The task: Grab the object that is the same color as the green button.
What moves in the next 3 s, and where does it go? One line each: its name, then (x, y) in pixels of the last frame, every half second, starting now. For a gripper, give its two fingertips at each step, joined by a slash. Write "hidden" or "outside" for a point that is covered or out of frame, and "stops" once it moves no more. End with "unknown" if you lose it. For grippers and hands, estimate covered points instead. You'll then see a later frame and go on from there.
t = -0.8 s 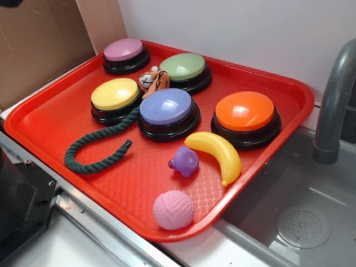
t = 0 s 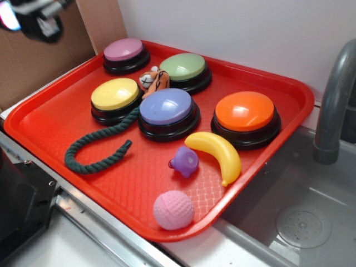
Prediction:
dark green rope: (99, 145) (99, 145) (99, 145) (99, 144) (98, 144) (99, 138) (103, 110)
robot's right gripper: (17, 26)/(48, 33) (53, 74)/(91, 82) (62, 114)/(99, 121) (68, 141)/(102, 146) (74, 142)/(93, 144) (76, 141)/(87, 143) (88, 85)/(97, 88)

